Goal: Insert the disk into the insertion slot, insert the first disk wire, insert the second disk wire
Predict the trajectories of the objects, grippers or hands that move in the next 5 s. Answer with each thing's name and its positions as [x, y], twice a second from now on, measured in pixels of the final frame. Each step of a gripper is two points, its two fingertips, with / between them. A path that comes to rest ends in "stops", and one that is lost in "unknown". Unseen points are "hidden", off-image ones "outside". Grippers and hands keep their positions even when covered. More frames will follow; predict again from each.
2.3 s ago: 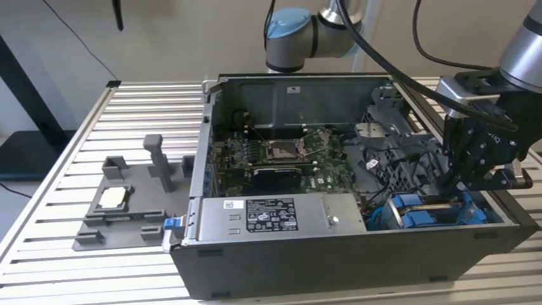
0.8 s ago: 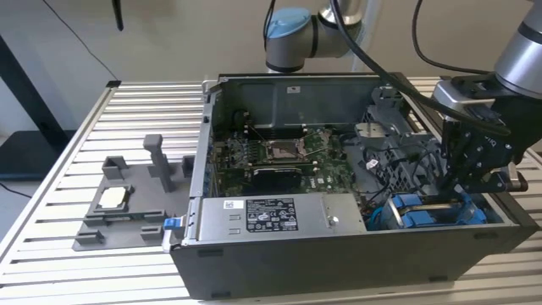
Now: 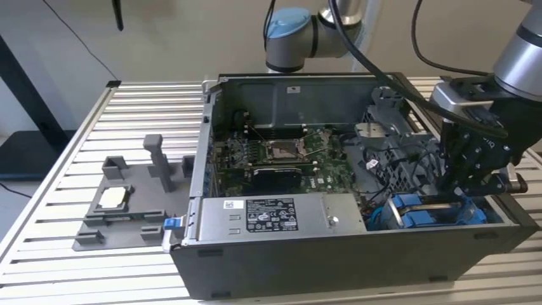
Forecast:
gripper: [441, 190]/[445, 196] [442, 187]/[448, 196] [448, 178]/[454, 187] [455, 169]/[462, 178] [459, 163]/[467, 172] [460, 162]/[467, 171] [457, 159]/[464, 168] [451, 157]/[458, 166] [444, 156]/[451, 165] [439, 155]/[445, 163] [435, 152]/[441, 161]

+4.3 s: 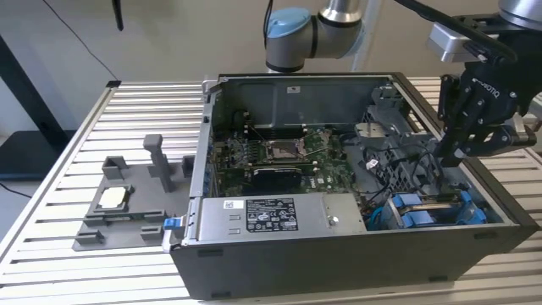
gripper: [441, 155]/[447, 164] [436, 153]/[442, 162] [431, 151]/[437, 160] [426, 150]/[432, 159] [421, 147]/[427, 155] [420, 146]/[426, 154] [416, 146]/[423, 155] [413, 148]/[420, 156] stops

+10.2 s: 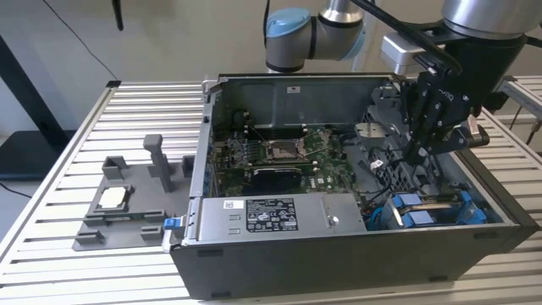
black disk cable with white tag: [392, 162] [392, 162] [393, 162] [394, 163] [396, 165] [398, 167] [400, 168] stops
gripper: [410, 158]/[413, 161] [411, 158]/[413, 161] [411, 158]/[413, 161] [414, 160]/[416, 163] [418, 165]/[420, 168] [422, 170]/[425, 173] [425, 172]/[427, 176] [424, 174]/[427, 178] [424, 176]/[426, 180] [425, 178]/[427, 181] [430, 181]/[433, 184]

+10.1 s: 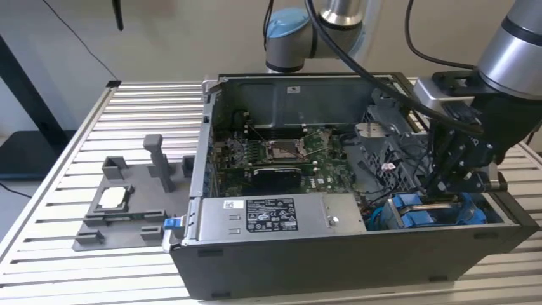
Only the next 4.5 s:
gripper: [429, 188]/[431, 191] [429, 189]/[430, 192] [428, 190]/[429, 194] [427, 191]/[429, 194] [426, 188]/[430, 196] [429, 183]/[434, 191] [434, 176]/[438, 184] [437, 171]/[442, 179] stops

